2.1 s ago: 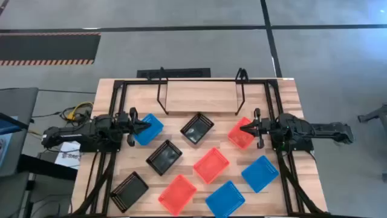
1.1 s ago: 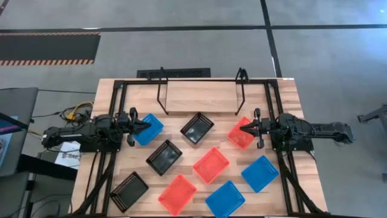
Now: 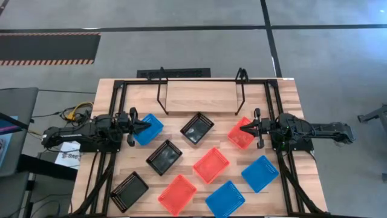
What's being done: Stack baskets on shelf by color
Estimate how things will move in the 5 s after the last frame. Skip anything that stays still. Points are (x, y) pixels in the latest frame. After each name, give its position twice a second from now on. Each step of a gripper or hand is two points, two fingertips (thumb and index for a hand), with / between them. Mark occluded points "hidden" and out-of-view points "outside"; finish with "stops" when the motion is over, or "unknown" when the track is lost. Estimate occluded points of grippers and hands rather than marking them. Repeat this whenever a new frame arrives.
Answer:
robot's left gripper: (152, 125)/(152, 125) (151, 123)/(151, 123) (149, 118)/(149, 118) (141, 106)/(141, 106) (142, 102)/(144, 105) (144, 104)/(147, 108) (142, 108)/(146, 112) stops
robot's right gripper: (240, 130)/(240, 128) (240, 126)/(240, 124) (248, 115)/(247, 114) (265, 102)/(265, 100) (255, 88)/(258, 84) (252, 108)/(258, 103) (227, 124)/(231, 118) (209, 125)/(213, 119) (208, 124)/(213, 119) (206, 125)/(211, 119) (203, 126)/(208, 120)

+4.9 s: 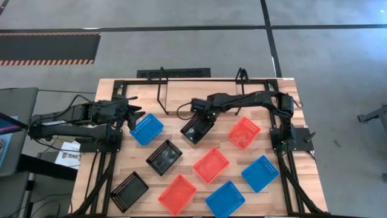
black plastic basket: (197, 128) (197, 128) (197, 128) (197, 128) (197, 128) (198, 128) (197, 129) (196, 129) (200, 109) (215, 97) (224, 96)
robot's right gripper: (203, 126)/(208, 120) (203, 127)/(207, 121) (203, 126)/(208, 121) (208, 128)/(212, 122) (206, 121)/(210, 116) (210, 125)/(215, 120) (210, 125)/(211, 124) (205, 123)/(205, 123) (214, 94)/(214, 94) (227, 84)/(227, 84) (230, 83)/(230, 83)

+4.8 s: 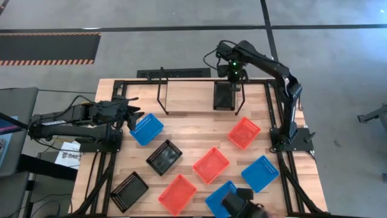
human hand: outside (252, 213)/(256, 202) (252, 210)/(257, 198) (252, 208)/(257, 195) (250, 206)/(255, 194) (247, 205)/(252, 192) (245, 204)/(250, 191) (241, 202)/(246, 189) (238, 201)/(244, 188) outside outside
robot's left gripper: (141, 109)/(145, 113) (140, 107)/(144, 111) (140, 107)/(144, 111) (140, 107)/(144, 111) (140, 106)/(144, 110) (140, 106)/(144, 110) (140, 106)/(144, 110) (140, 106)/(144, 110) (140, 106)/(144, 110) (139, 107)/(143, 110) (128, 116)/(133, 119)
robot's right gripper: (232, 83)/(232, 83) (229, 86)/(229, 86) (227, 83)/(227, 83) (229, 82)/(229, 82) (227, 86)/(227, 86) (227, 83)/(227, 83) (228, 83)/(228, 80) (223, 79)/(223, 76) (213, 65)/(213, 61) (211, 76)/(211, 72) (217, 98)/(217, 94)

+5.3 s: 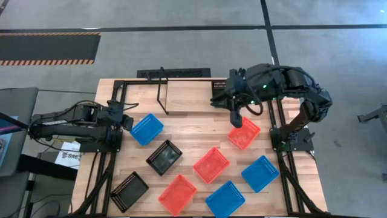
blue plastic basket: (146, 129) (146, 129) (146, 129) (146, 129) (147, 129) (149, 129) (155, 129) (175, 116) (187, 97) (196, 89) (197, 90)
robot's left gripper: (128, 117)/(133, 119) (131, 120)/(135, 123) (137, 123)/(141, 126) (136, 120)/(140, 123) (136, 121)/(140, 124) (134, 126)/(137, 129) (144, 129)/(144, 129) (162, 111)/(162, 111) (177, 102)/(177, 102) (186, 92)/(186, 92) (193, 92)/(193, 92)
robot's right gripper: (211, 105)/(211, 101) (203, 110)/(203, 105) (212, 111)/(211, 106) (218, 111)/(216, 106) (217, 111)/(216, 106) (217, 110)/(216, 105) (217, 110)/(216, 105) (221, 93)/(221, 92) (248, 62)/(248, 62) (276, 52)/(276, 52) (280, 51)/(280, 51)

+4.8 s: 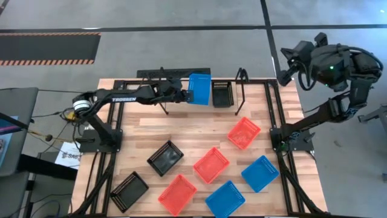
blue plastic basket: (199, 89) (194, 91) (189, 93) (189, 94) (194, 94) (200, 92) (207, 89) (212, 89) (209, 92) (205, 90) (206, 87)
robot's left gripper: (190, 95)/(190, 95) (181, 90)/(181, 90) (175, 97)/(175, 97) (177, 101)/(177, 101) (181, 98)/(181, 98) (187, 91)/(187, 91) (194, 92)/(194, 92) (199, 93)/(199, 93) (198, 99)/(198, 99) (193, 94)/(193, 94) (195, 92)/(195, 92)

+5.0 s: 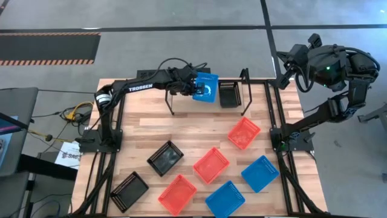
blue plastic basket: (206, 87) (207, 93) stops
robot's left gripper: (195, 92)/(195, 92) (199, 100)/(199, 100) (198, 99)/(198, 99) (201, 93)/(205, 93) (206, 92)/(209, 93) (199, 72)/(199, 72) (152, 74)/(152, 74) (136, 85)/(136, 85) (140, 93)/(140, 93) stops
robot's right gripper: (276, 54)/(276, 54) (276, 54)/(276, 54) (276, 54)/(276, 54) (276, 54)/(276, 54) (276, 55)/(276, 55) (256, 79)/(256, 79) (251, 104)/(251, 104) (235, 114)/(235, 114) (204, 95)/(204, 95) (198, 95)/(198, 95) (204, 85)/(204, 85)

